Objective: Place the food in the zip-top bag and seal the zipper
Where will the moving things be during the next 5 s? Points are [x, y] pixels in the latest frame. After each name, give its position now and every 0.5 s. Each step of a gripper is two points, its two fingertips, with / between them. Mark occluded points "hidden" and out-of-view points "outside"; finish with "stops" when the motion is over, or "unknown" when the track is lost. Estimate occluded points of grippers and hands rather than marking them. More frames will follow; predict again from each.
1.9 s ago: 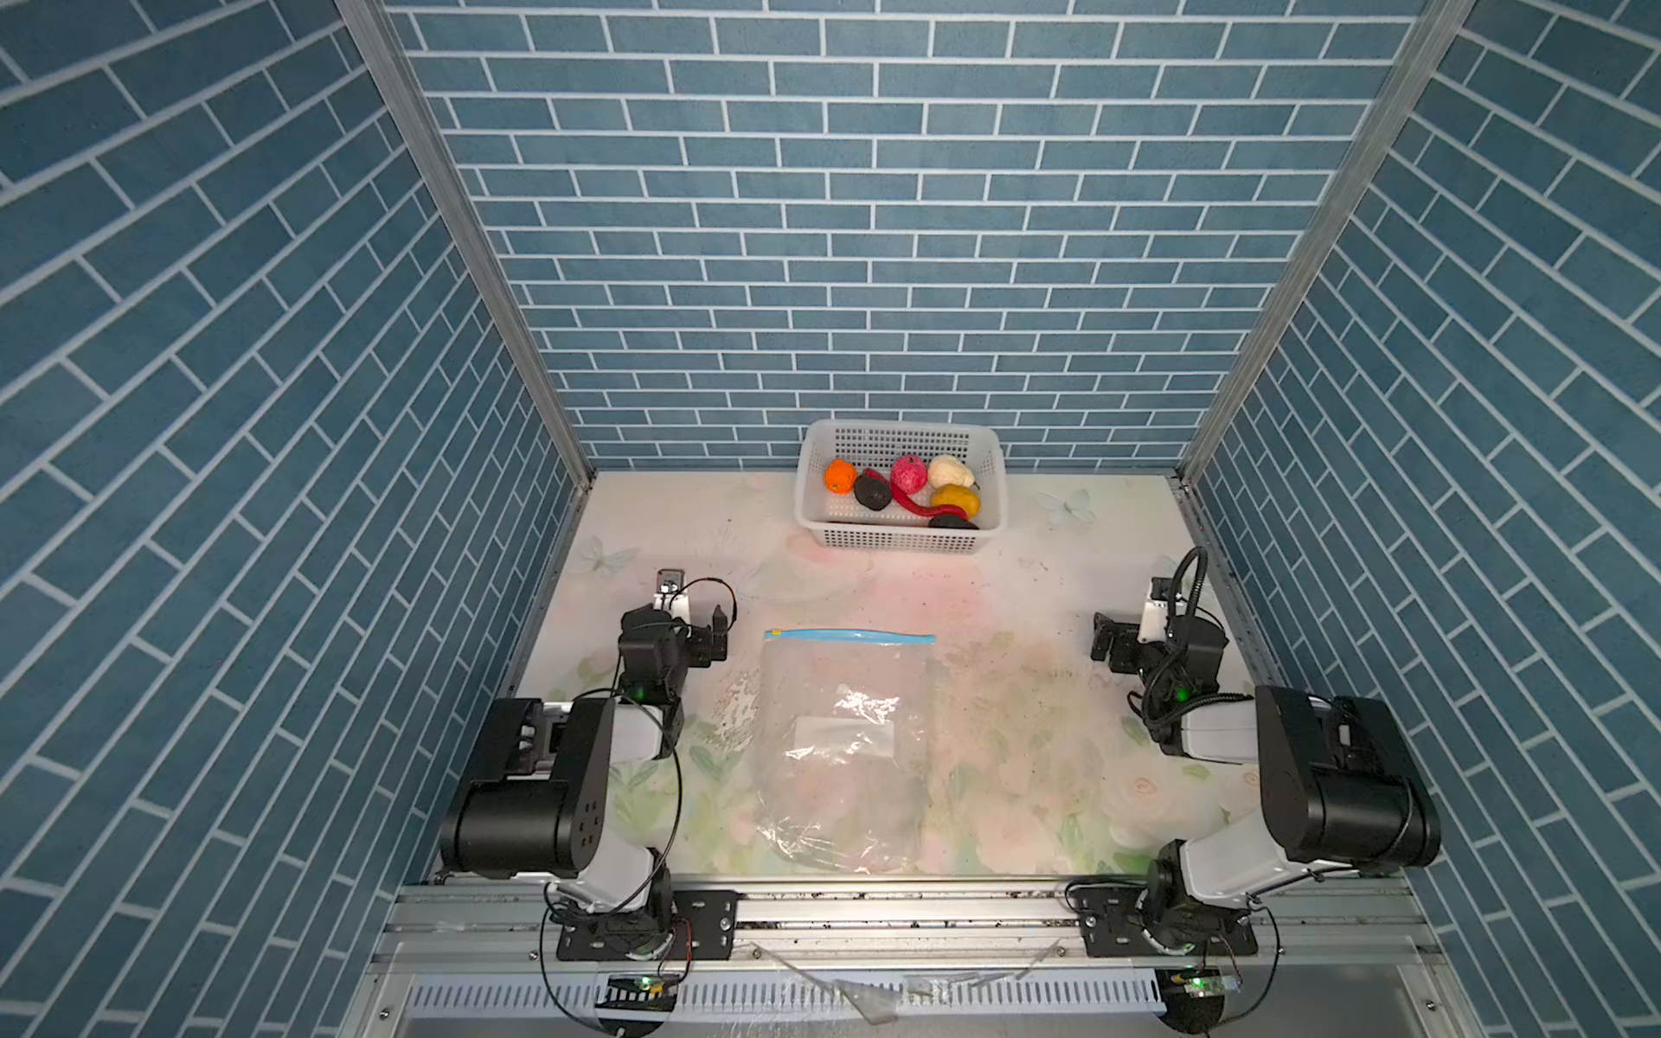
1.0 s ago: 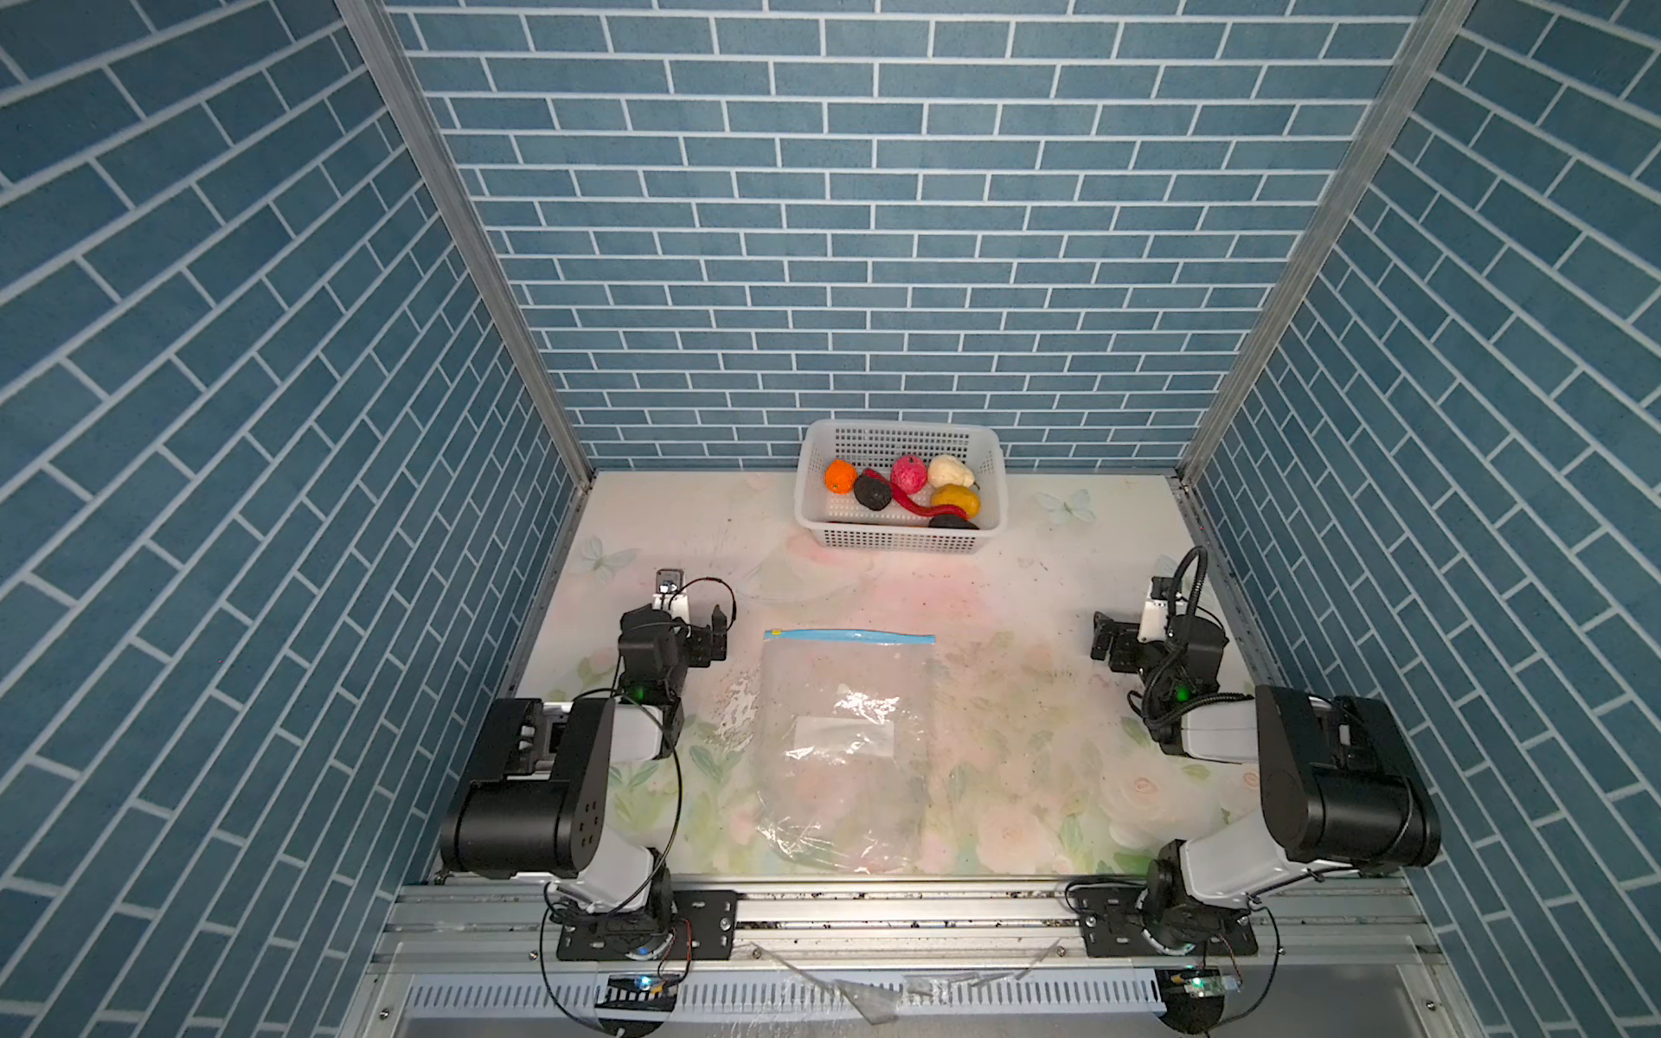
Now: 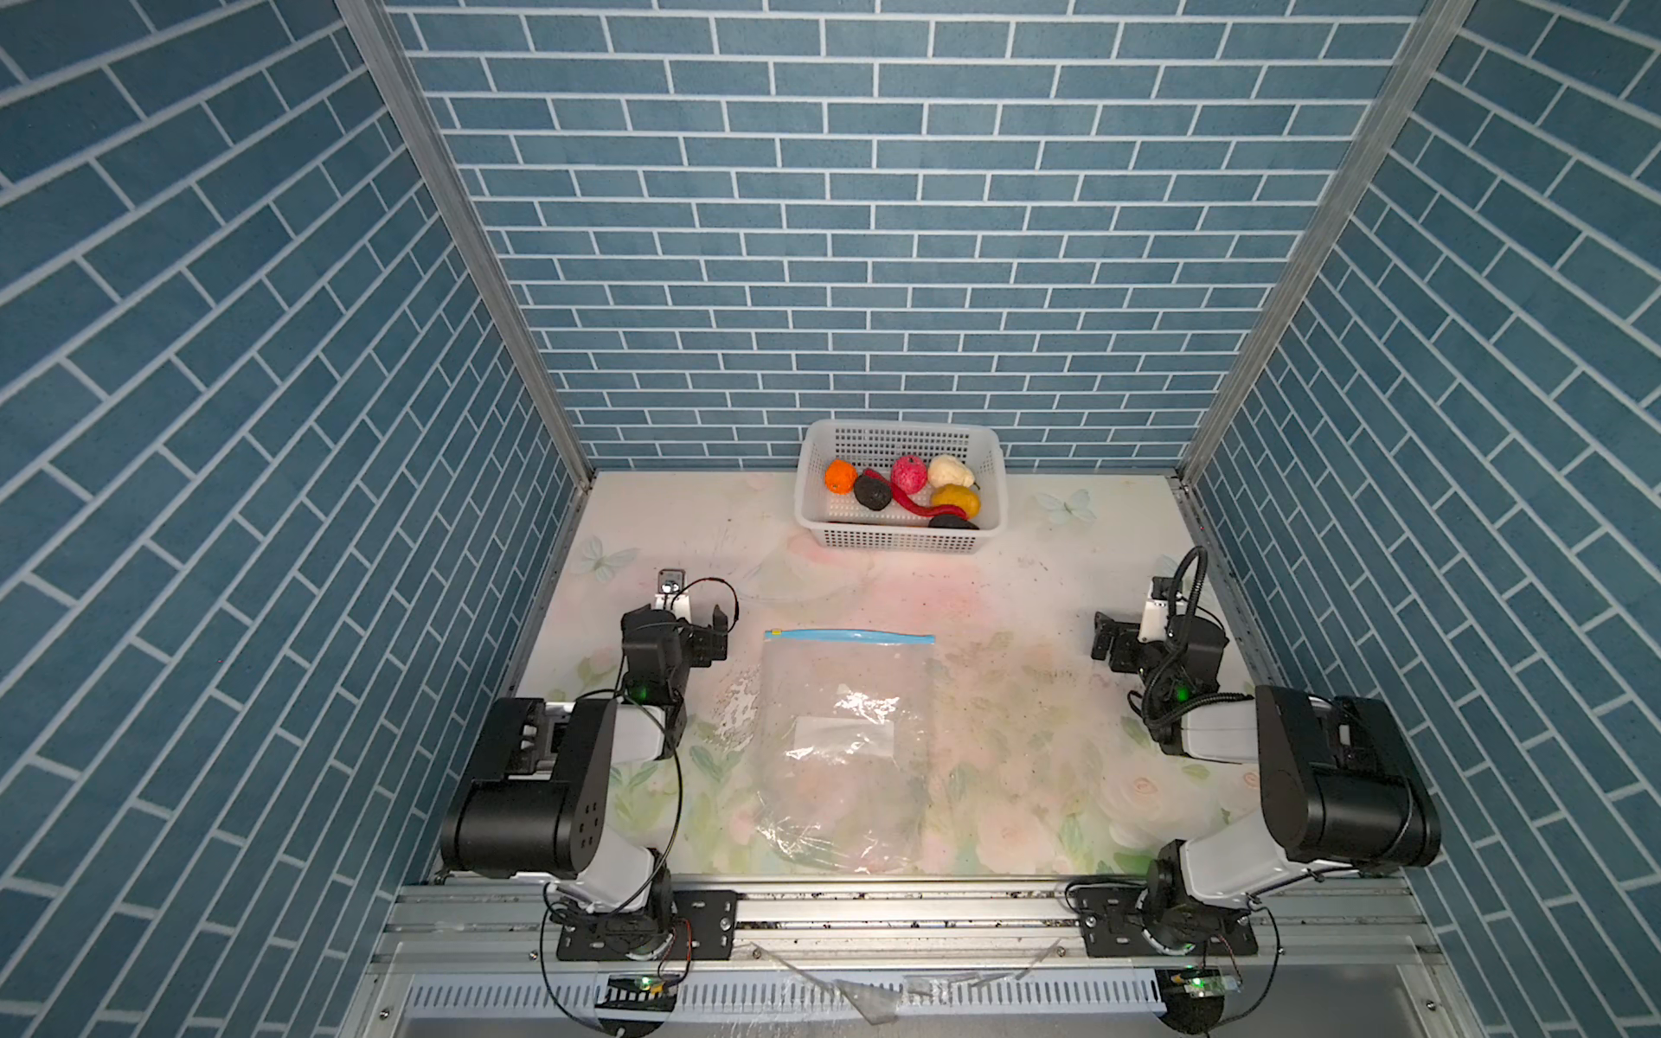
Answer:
robot's left gripper: [653, 607]/[716, 610] [648, 604]/[713, 605] [640, 568]/[708, 563] [686, 608]/[748, 596] [747, 616]/[800, 597] [782, 521]/[828, 503] [807, 510]/[850, 494] [796, 527]/[845, 514] [762, 608]/[817, 592] [722, 681]/[779, 657] [758, 687]/[801, 664]
robot's right gripper: [1099, 616]/[1159, 622] [1091, 610]/[1152, 614] [1076, 587]/[1137, 587] [1010, 602]/[1070, 603] [974, 616]/[1027, 623] [968, 596]/[1020, 604] [968, 596]/[1020, 604] [955, 607]/[1006, 608] [929, 659]/[967, 646] [907, 671]/[942, 660] [905, 687]/[939, 674]

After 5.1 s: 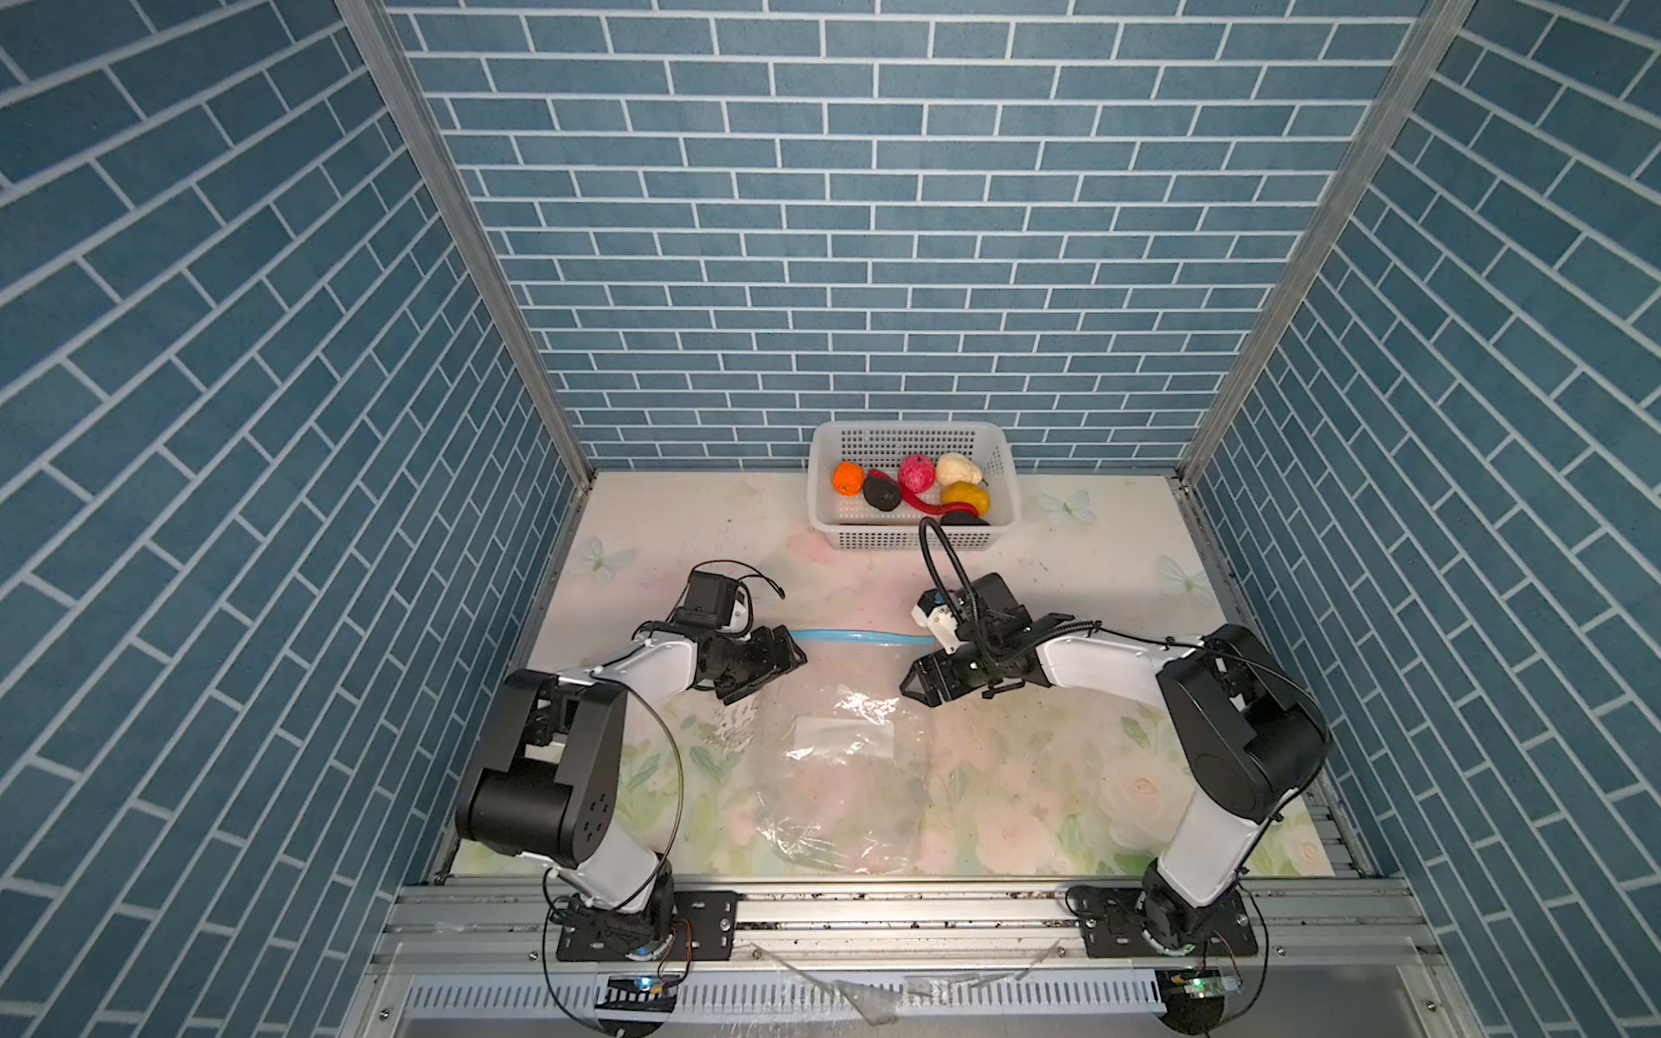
clear zip-top bag with blue zipper: [843, 747] [837, 736] [820, 722] [819, 724] [818, 727] [818, 727] [818, 727] [820, 724] [825, 714] stops
robot's left gripper: [764, 683]/[805, 660] [795, 661]/[834, 640] [804, 634]/[842, 614] [786, 623]/[833, 603] [763, 642]/[821, 626] [711, 705]/[777, 682] [690, 795]/[754, 756] [716, 782]/[768, 747] [722, 748]/[770, 717] [724, 742]/[769, 712] [723, 734]/[768, 705]
robot's right gripper: [903, 690]/[936, 677] [892, 704]/[925, 687] [878, 722]/[911, 704] [882, 729]/[922, 708] [896, 708]/[931, 689] [884, 661]/[920, 639] [881, 653]/[918, 631] [879, 654]/[910, 636] [878, 642]/[902, 633] [898, 638]/[927, 628] [893, 649]/[911, 646]

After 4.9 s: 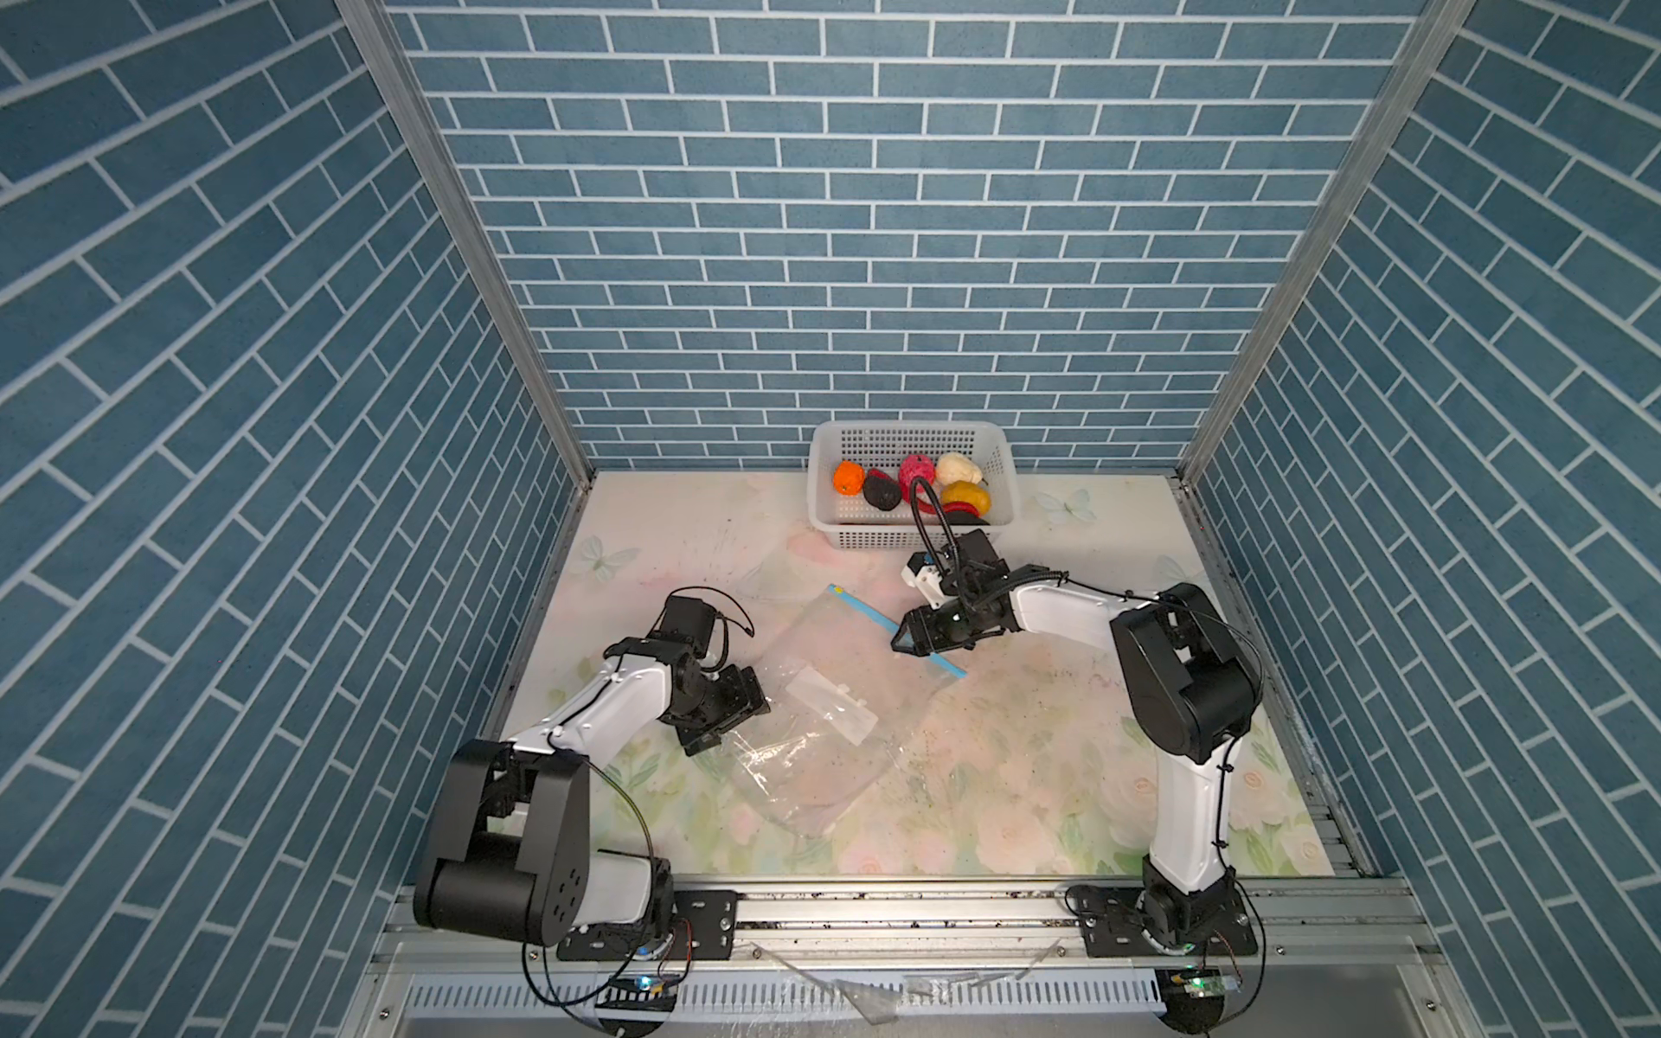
clear zip-top bag with blue zipper: [828, 708] [825, 706] [823, 706] [803, 689] [785, 671] [773, 675] [753, 697] [739, 716] stops
robot's left gripper: [723, 738]/[768, 710] [721, 721]/[765, 693] [712, 716]/[757, 689] [699, 670]/[747, 647] [674, 664]/[730, 645] [676, 663]/[732, 642] [771, 650]/[821, 639] [779, 636]/[828, 625] [786, 641]/[828, 634] [800, 639]/[828, 636] [806, 646]/[819, 645]
robot's right gripper: [893, 646]/[916, 641] [895, 656]/[903, 655] [899, 651]/[901, 651] [889, 649]/[889, 649] [869, 635]/[869, 635] [859, 636]/[859, 635] [838, 660]/[839, 660] [827, 674]/[828, 674] stops

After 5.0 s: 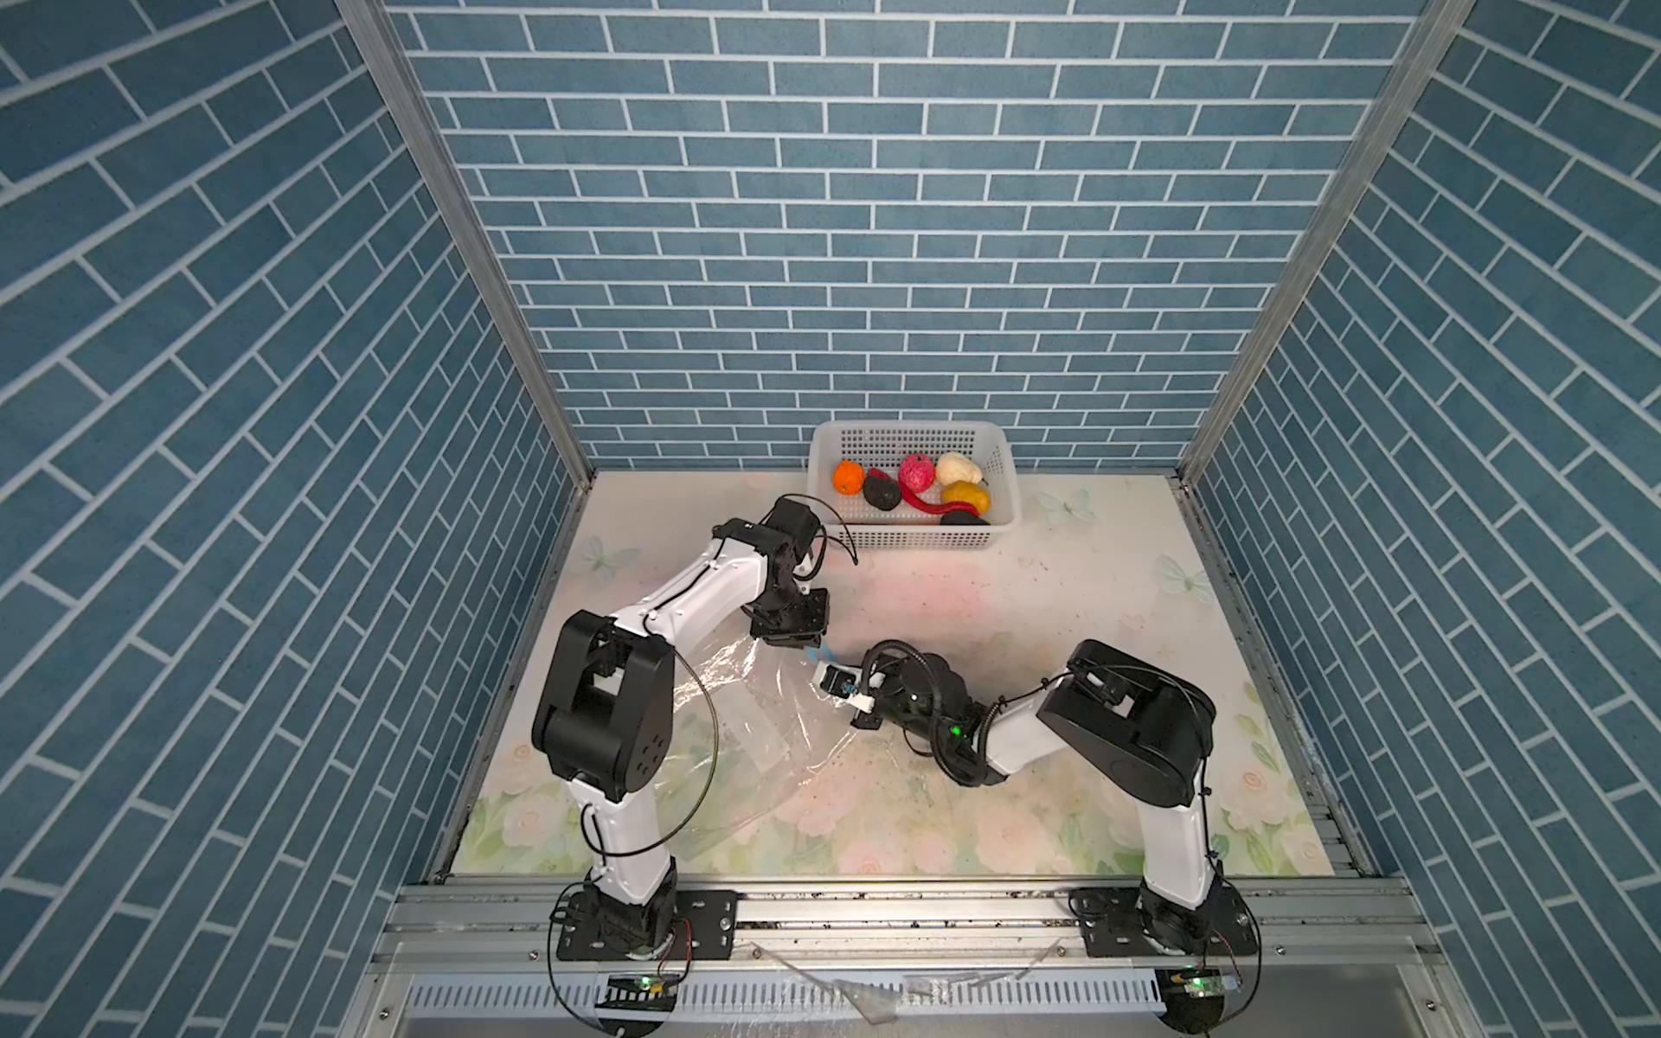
white plastic basket: [911, 485] [911, 485] [911, 485] [911, 485] [911, 485] [911, 485] [911, 485] [911, 485] [915, 491] [927, 506] [942, 525]
orange fruit: [849, 477] [849, 477] [849, 477] [849, 477] [849, 477] [849, 477] [849, 477] [849, 477] [853, 479] [864, 490] [879, 506]
dark avocado: [880, 490] [880, 490] [880, 490] [880, 490] [880, 490] [880, 490] [880, 490] [880, 490] [884, 494] [894, 509] [908, 527]
pink-red round fruit: [916, 472] [916, 472] [916, 472] [916, 472] [916, 472] [916, 472] [916, 472] [916, 472] [922, 478] [936, 493] [952, 512]
cream-colored vegetable: [958, 470] [958, 470] [958, 470] [958, 470] [958, 470] [958, 470] [958, 470] [958, 470] [963, 477] [977, 496] [994, 516]
yellow fruit: [963, 498] [963, 498] [963, 498] [963, 498] hidden [963, 498] [963, 498] [963, 498] [967, 506] [980, 524] [997, 544]
red chili pepper: [929, 503] [929, 503] [929, 503] [929, 503] [929, 503] [929, 503] [929, 503] [929, 503] [931, 511] [941, 528] [956, 548]
dark oval vegetable: [960, 519] [960, 519] [960, 519] [960, 519] hidden [960, 519] [960, 519] [960, 519] [964, 529] [975, 550] [990, 573]
robot's right gripper: [823, 668]/[823, 667] [822, 667]/[823, 667] [826, 683]/[846, 643] [885, 620]/[917, 594] [937, 504]/[969, 499] [961, 512]/[992, 509] [965, 521]/[996, 518] [969, 521]/[1000, 519] [965, 528]/[994, 527] [969, 548]/[999, 546] [992, 576]/[1024, 572]

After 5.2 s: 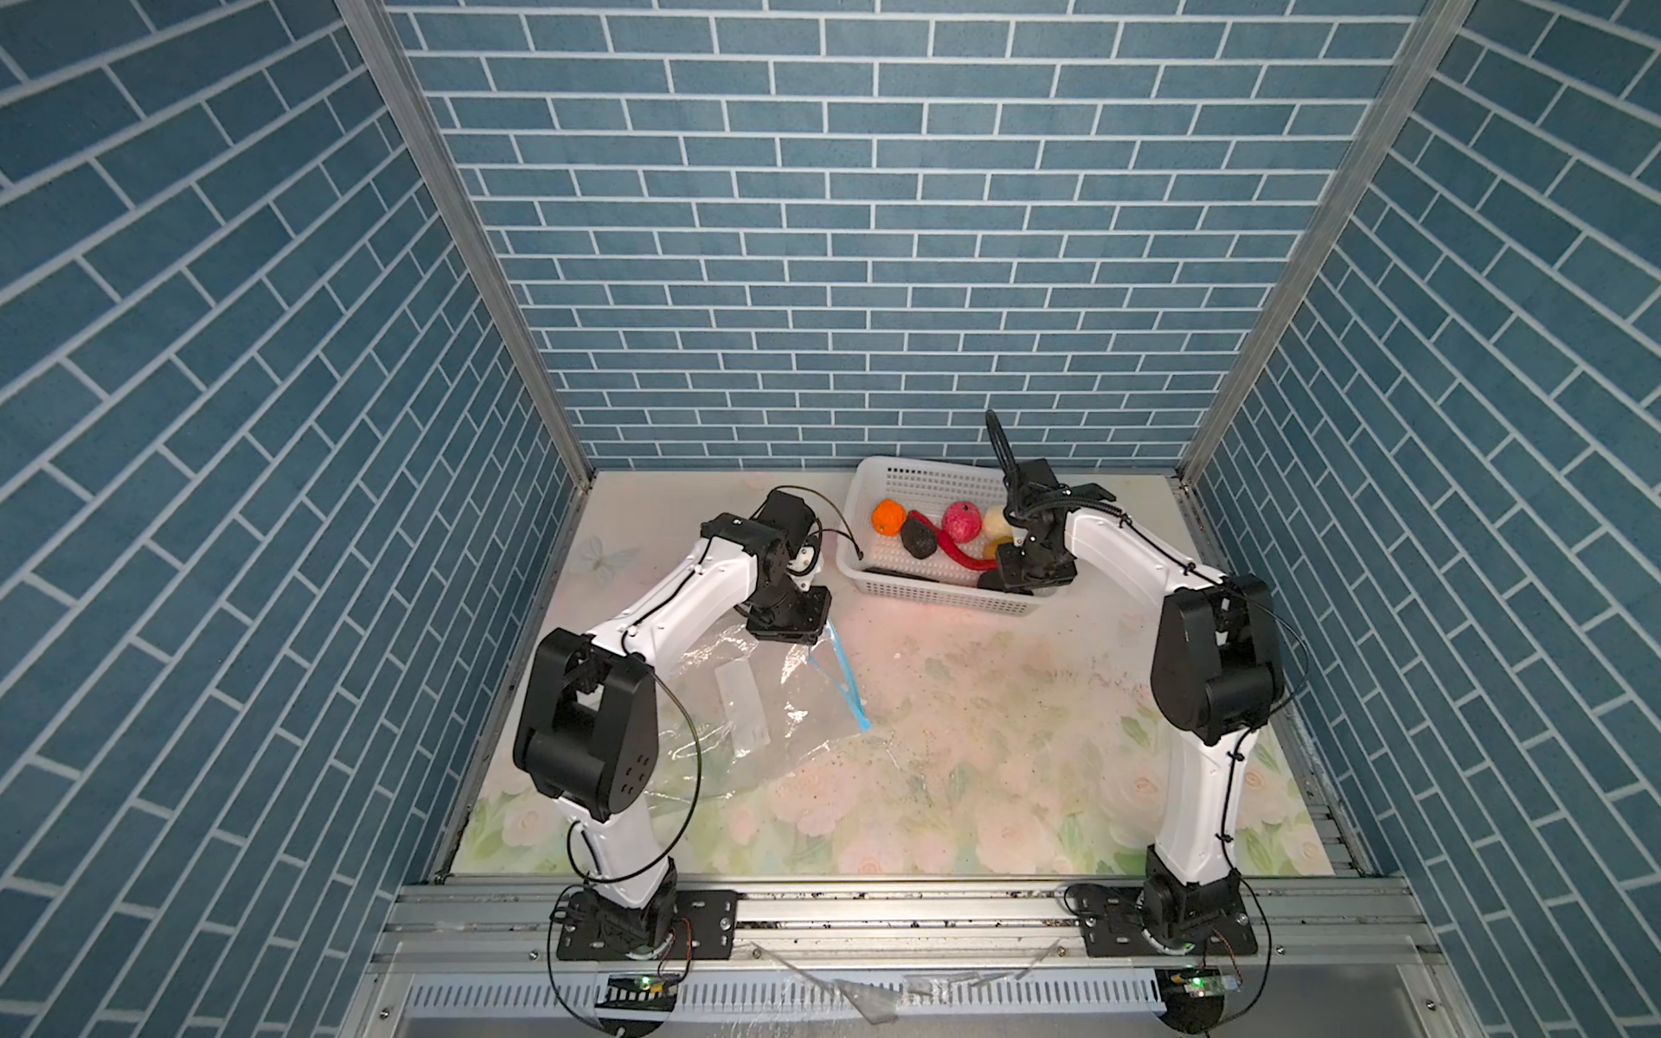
orange fruit: [888, 516] [898, 532] [908, 537] [908, 537] [908, 537] [908, 537] [908, 538] [908, 540] [912, 535] [918, 526] [911, 544]
dark avocado: [916, 537] [934, 550] [947, 555] stops
dark oval vegetable: [1002, 581] [1028, 589] stops
long thin dark vegetable: [906, 576] [932, 589] [945, 594] stops
robot's right gripper: [1008, 585]/[1041, 581] [1040, 589]/[1071, 582] [1036, 582]/[1069, 577] [950, 536]/[981, 531] [912, 523]/[941, 520] [894, 526]/[927, 526] [886, 535]/[923, 535] [888, 540]/[918, 540] [894, 530]/[921, 531] [904, 523]/[931, 523] [898, 549]/[924, 546]

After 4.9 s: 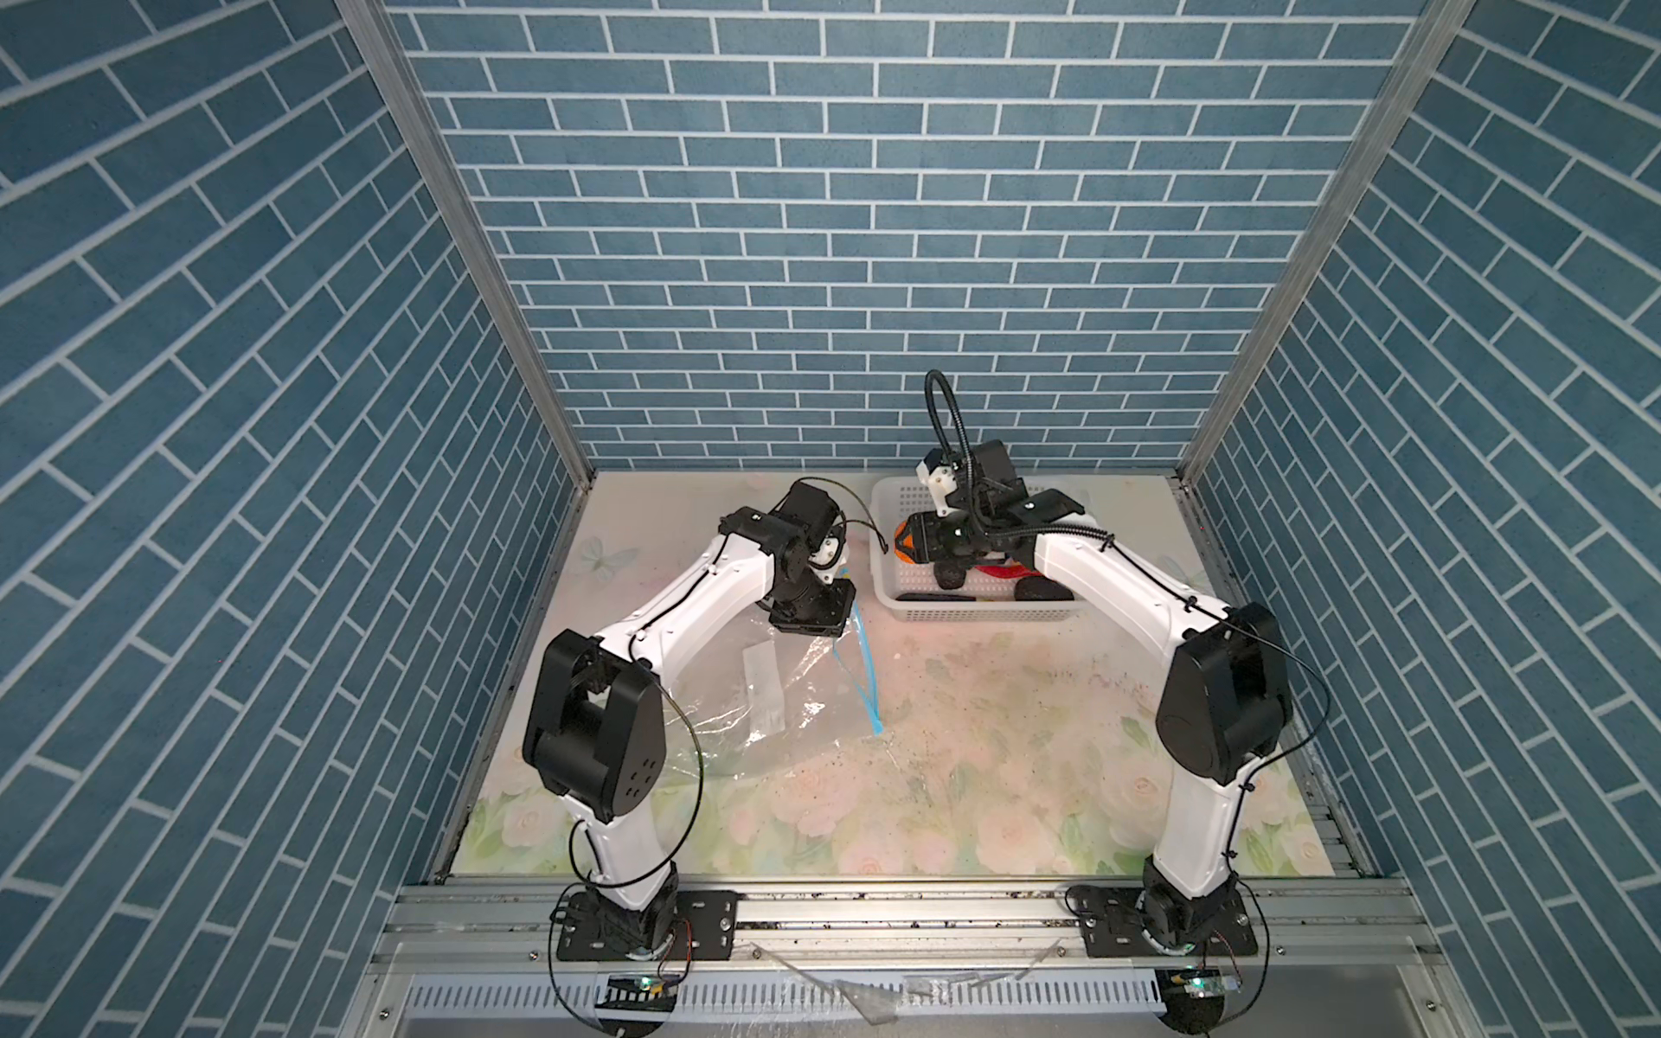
clear zip-top bag with blue zipper: [763, 688] [763, 688] [763, 688] [766, 685] [776, 677] [784, 670] [786, 670] stops
orange fruit: [914, 540] [898, 573] [869, 589] [864, 607] [867, 636] [867, 638] [867, 641] [834, 681] [829, 689] [799, 693] [727, 716]
robot's right gripper: [898, 542]/[925, 540] [884, 580]/[908, 574] [855, 596]/[877, 587] [848, 611]/[867, 601] [856, 643]/[875, 633] [854, 647]/[873, 636] [853, 652]/[874, 640] [852, 653]/[880, 637] [854, 652]/[881, 637] [858, 651]/[885, 636] [879, 639]/[908, 620]

